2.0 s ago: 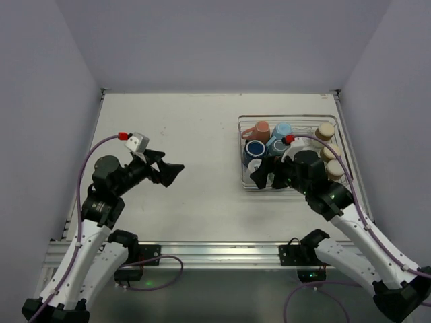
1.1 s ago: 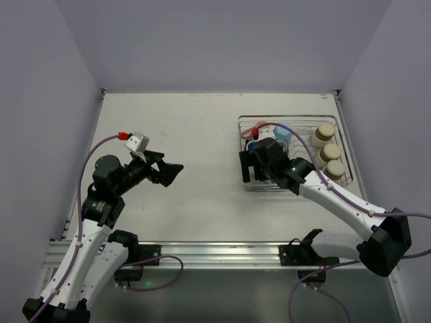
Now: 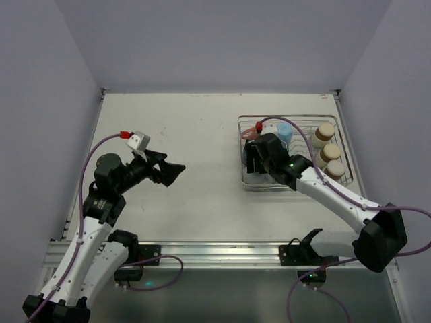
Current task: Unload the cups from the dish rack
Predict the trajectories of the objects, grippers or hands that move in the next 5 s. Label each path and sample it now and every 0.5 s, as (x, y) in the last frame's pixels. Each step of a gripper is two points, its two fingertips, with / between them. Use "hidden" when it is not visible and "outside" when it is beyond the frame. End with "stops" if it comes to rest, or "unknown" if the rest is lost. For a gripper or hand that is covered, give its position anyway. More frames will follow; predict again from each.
pale grey-white mug: (255, 171) (245, 157) (216, 165) (196, 157) (166, 132) (137, 140) (135, 139) stops
robot's left gripper: (167, 155)/(184, 165) (191, 164)/(197, 169) (211, 173)/(212, 178) (211, 167)/(211, 167) (173, 130)/(175, 130) (145, 144)/(147, 144) (138, 141)/(145, 140) (130, 118)/(153, 113) (175, 154)/(192, 161) (174, 155)/(191, 164) (184, 158)/(197, 168)
robot's right gripper: (250, 163)/(267, 160) (248, 149)/(265, 147) (221, 155)/(230, 153) (217, 159)/(225, 159) (228, 167)/(244, 164) (230, 174)/(247, 169) (229, 175)/(247, 169) (237, 172)/(255, 168) (271, 159)/(294, 162) (271, 164)/(293, 167) (283, 155)/(301, 159)

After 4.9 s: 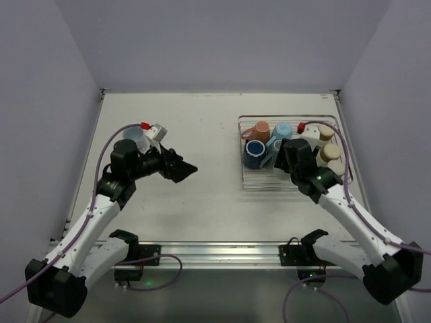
light green cup: (283, 168) (254, 159) (215, 164) (200, 135) (172, 132) (162, 138) (159, 138) (159, 138) hidden (159, 138) (159, 138)
robot's left gripper: (183, 158)/(196, 168) (204, 170)/(209, 176) (211, 168)/(213, 172) (207, 141)/(208, 142) (178, 139)/(179, 139) (170, 141)/(171, 142) (159, 141)/(174, 143) (158, 117)/(181, 119) (169, 148)/(189, 156) stops
robot's right gripper: (282, 157)/(299, 160) (257, 151)/(269, 152) (220, 160)/(226, 159) (220, 163)/(231, 162) (235, 171)/(253, 170) (236, 178)/(253, 176) (237, 178)/(255, 176) (250, 162)/(270, 162) (267, 146)/(291, 150) stops

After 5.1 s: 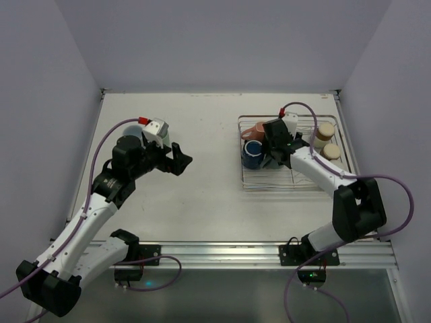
grey-teal mug: (275, 153) (272, 155) (249, 159) (236, 163) (213, 142) (200, 134) (191, 135) stops
robot's left gripper: (171, 149)/(191, 158) (194, 153)/(207, 162) (227, 166)/(232, 171) (232, 167)/(232, 167) (215, 146)/(217, 147) (202, 135)/(204, 135) (197, 138)/(199, 139) (190, 132)/(202, 136) (188, 122)/(208, 128) (182, 138)/(203, 146) (182, 160)/(200, 168)
robot's right gripper: (270, 148)/(290, 152) (277, 145)/(297, 151) (247, 156)/(258, 156) (239, 158)/(243, 159) (243, 160)/(254, 159) (249, 166)/(265, 164) (251, 169)/(269, 167) (253, 163)/(273, 164) (249, 155)/(272, 155) (244, 152)/(267, 151) (244, 150)/(265, 149)

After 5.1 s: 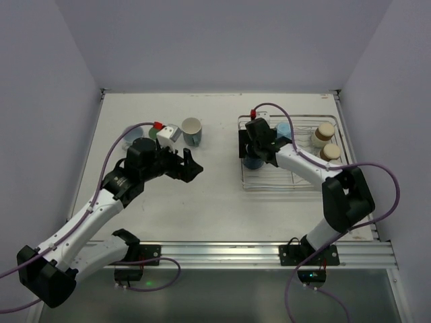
dark blue mug: (253, 153) (246, 155) (234, 157) (215, 159) (162, 157) (145, 169) (142, 176) stops
robot's left gripper: (184, 160)/(202, 168) (208, 164)/(217, 170) (226, 165)/(228, 170) (221, 164)/(221, 165) (171, 161)/(172, 161) (152, 175)/(154, 176) (142, 173)/(156, 173) (155, 143)/(173, 146) (163, 153)/(179, 159) (164, 153)/(180, 159) (170, 153)/(184, 160)
robot's right gripper: (244, 151)/(266, 150) (251, 145)/(272, 145) (231, 159)/(241, 158) (229, 158)/(232, 159) (233, 162)/(246, 162) (236, 169)/(253, 167) (240, 167)/(258, 165) (266, 137)/(286, 140) (273, 134)/(295, 136) (274, 132)/(294, 134) (279, 131)/(300, 134)

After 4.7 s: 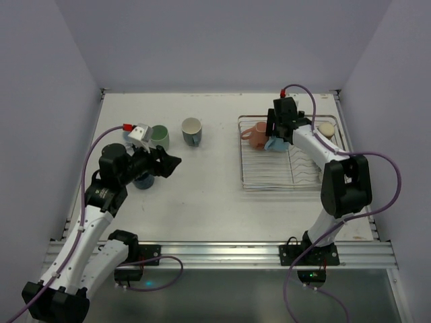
light blue mug: (279, 138) (280, 136) (263, 142) (241, 155) (233, 161) (233, 158) (230, 158) (220, 159) (202, 160) (179, 161) (171, 169)
robot's left gripper: (164, 153)/(180, 159) (175, 151)/(188, 159) (209, 150)/(217, 156) (224, 151)/(229, 154) (223, 150)/(228, 153) (202, 149)/(211, 152) (213, 167)/(216, 168) (219, 157)/(219, 157) (203, 157)/(204, 157) (185, 164)/(188, 164) (177, 170)/(179, 171)
robot's right gripper: (274, 132)/(293, 133) (284, 124)/(305, 128) (264, 137)/(280, 139) (246, 148)/(253, 146) (237, 155)/(242, 153) (238, 151)/(244, 152) (235, 150)/(240, 151) (227, 156)/(231, 158) (227, 158)/(235, 159) (233, 158)/(248, 158) (239, 154)/(259, 153)

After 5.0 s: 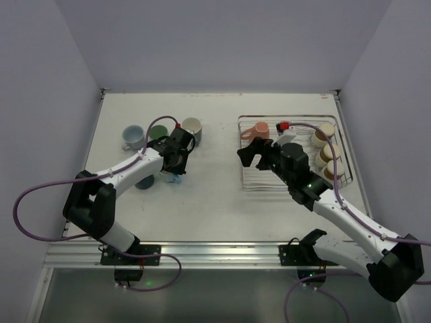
salmon pink mug: (257, 134) (257, 134) (257, 134) (257, 134) (258, 134) (259, 134) (235, 144) (222, 149) (207, 146) (198, 154) (195, 159)
robot's left gripper: (176, 171)/(179, 171) (169, 165)/(183, 168) (168, 148)/(191, 153) (173, 147)/(195, 154) (177, 146)/(198, 154) (199, 152)/(213, 160) (223, 158)/(230, 164) (226, 159)/(227, 160) (210, 148)/(212, 149) (202, 163)/(204, 164) (200, 167)/(202, 168)
robot's right gripper: (239, 151)/(260, 151) (252, 133)/(276, 133) (255, 140)/(276, 133) (249, 134)/(269, 127) (252, 132)/(268, 127) (263, 123)/(281, 124) (234, 144)/(243, 145) (226, 142)/(230, 146) (233, 148)/(241, 150) (252, 151)/(269, 151) (255, 157)/(274, 157)

